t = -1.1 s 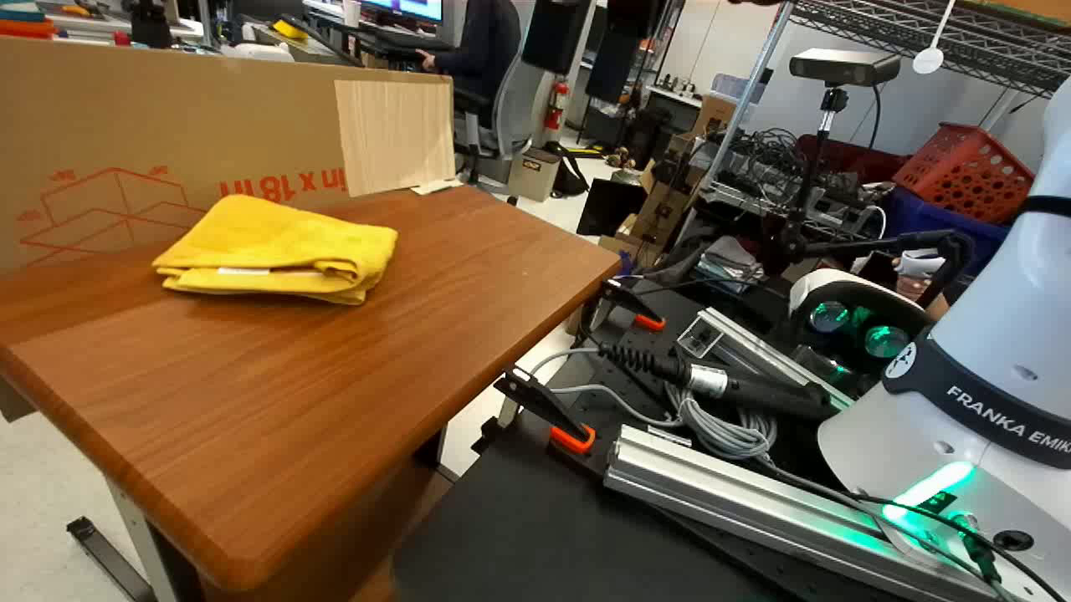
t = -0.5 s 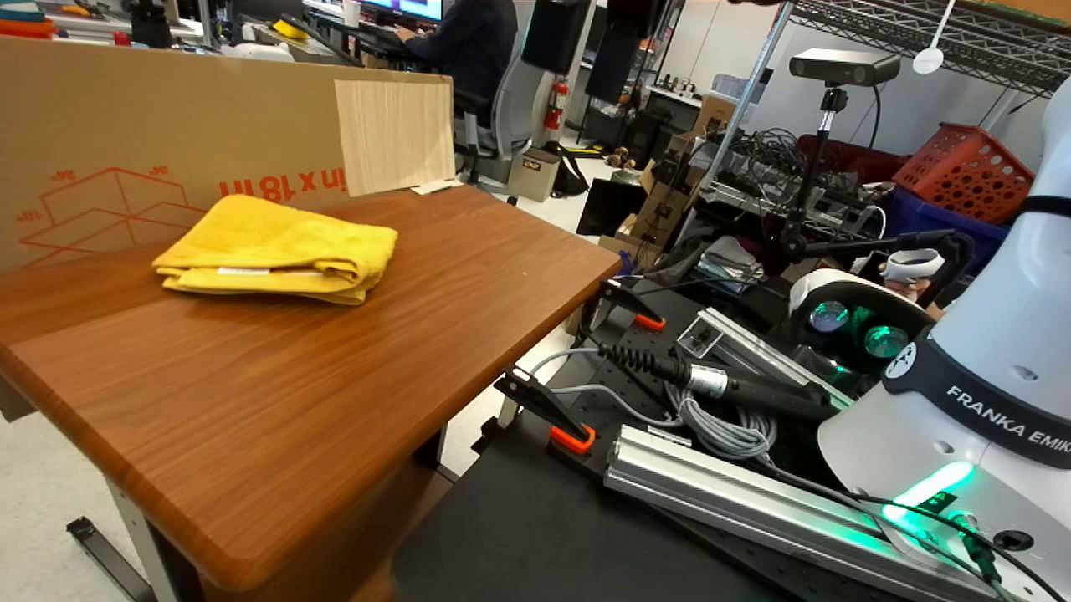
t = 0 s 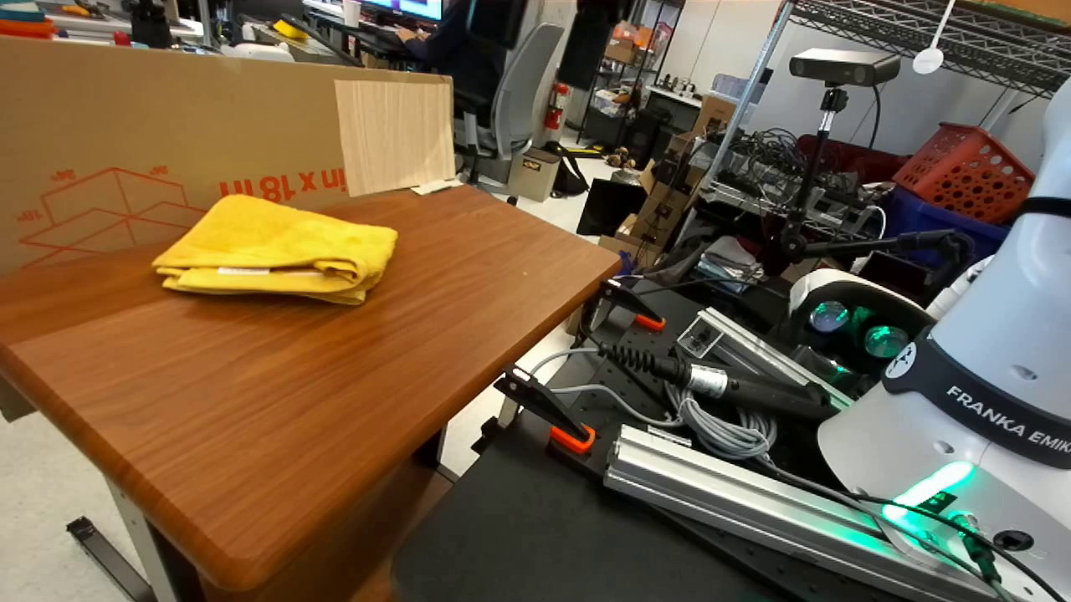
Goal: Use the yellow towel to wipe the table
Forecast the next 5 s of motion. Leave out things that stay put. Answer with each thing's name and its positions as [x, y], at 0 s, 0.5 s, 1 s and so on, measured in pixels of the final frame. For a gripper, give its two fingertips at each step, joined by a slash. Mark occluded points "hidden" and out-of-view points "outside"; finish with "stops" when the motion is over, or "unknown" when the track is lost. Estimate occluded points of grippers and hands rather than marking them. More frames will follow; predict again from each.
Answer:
folded yellow towel: [278, 252] [278, 252] [278, 252] [278, 252] [278, 252] [278, 252] [286, 254] [357, 246] [439, 244] [487, 237] [457, 262]
gripper: [566, 84]/[490, 47] [436, 90]/[309, 64] [373, 146]/[256, 133] [360, 188]/[266, 177] [363, 222]/[277, 217] [351, 233]/[261, 227] [353, 268]/[266, 262] [416, 268]/[344, 263] [485, 265]/[422, 259] [521, 260]/[468, 248] [532, 264]/[476, 255]

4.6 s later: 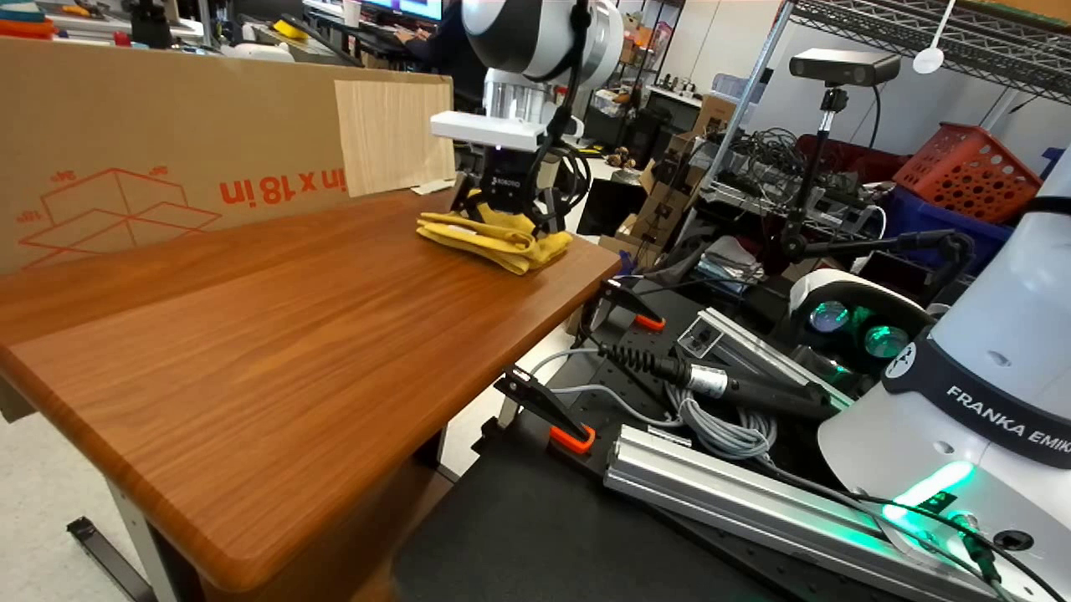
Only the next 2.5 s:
folded yellow towel: [495, 236] [448, 268] [400, 300] [344, 326] [256, 325] [214, 321]
gripper: [527, 260]/[475, 248] [528, 267]/[469, 259] [474, 296]/[399, 296] [417, 338]/[321, 357] [331, 333]/[218, 344] [322, 316]/[209, 322]

